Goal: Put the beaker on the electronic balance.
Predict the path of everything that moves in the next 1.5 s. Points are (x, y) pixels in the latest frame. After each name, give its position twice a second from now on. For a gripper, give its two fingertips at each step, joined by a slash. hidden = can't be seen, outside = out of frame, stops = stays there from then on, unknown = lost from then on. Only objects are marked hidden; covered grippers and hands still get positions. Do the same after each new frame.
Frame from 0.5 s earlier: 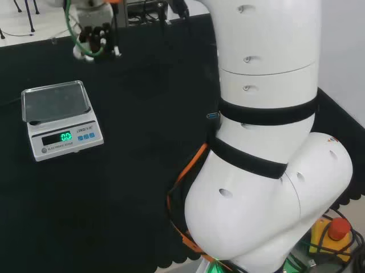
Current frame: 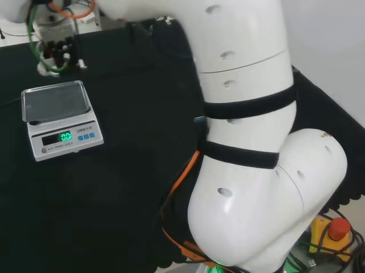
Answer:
clear glass beaker: (63, 80) (36, 106) (42, 106) (51, 104)
robot gripper: (54, 76)/(71, 72) (25, 101)/(44, 96) (33, 102)/(51, 97) (42, 102)/(60, 97)

